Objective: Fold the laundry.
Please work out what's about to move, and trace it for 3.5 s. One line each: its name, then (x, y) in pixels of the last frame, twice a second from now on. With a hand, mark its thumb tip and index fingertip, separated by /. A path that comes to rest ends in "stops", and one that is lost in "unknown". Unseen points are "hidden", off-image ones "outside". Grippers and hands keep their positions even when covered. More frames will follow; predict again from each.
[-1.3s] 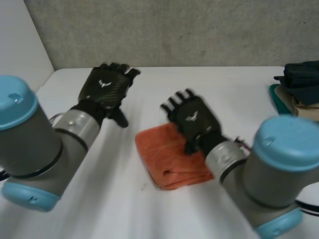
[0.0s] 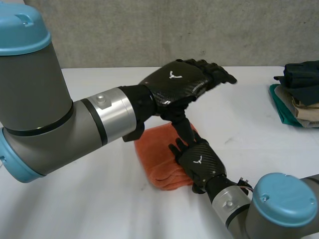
orange towel: (172, 156) (165, 145) (238, 107) (313, 73) (312, 76) stops
left robot hand: (192, 142)/(235, 81) (191, 147)/(238, 89) (194, 139)/(242, 75) (198, 129)/(247, 59) (195, 105)/(243, 42) (123, 76)/(152, 38) (35, 120)/(43, 82) (33, 101)/(34, 62)
right robot hand: (194, 188)/(170, 145) (187, 165)/(171, 136) outside outside outside outside (233, 131)/(216, 83) (232, 140)/(214, 95)

